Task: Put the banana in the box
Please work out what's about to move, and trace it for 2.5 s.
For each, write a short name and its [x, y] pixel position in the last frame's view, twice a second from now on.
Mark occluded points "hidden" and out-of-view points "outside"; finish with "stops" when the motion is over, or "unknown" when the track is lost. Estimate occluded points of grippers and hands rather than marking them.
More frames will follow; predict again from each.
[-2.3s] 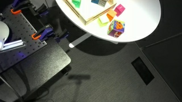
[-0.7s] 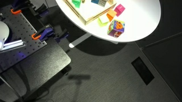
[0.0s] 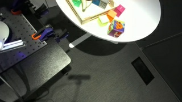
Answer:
yellow banana: [84, 3] [85, 4] [87, 5] [88, 7] stops

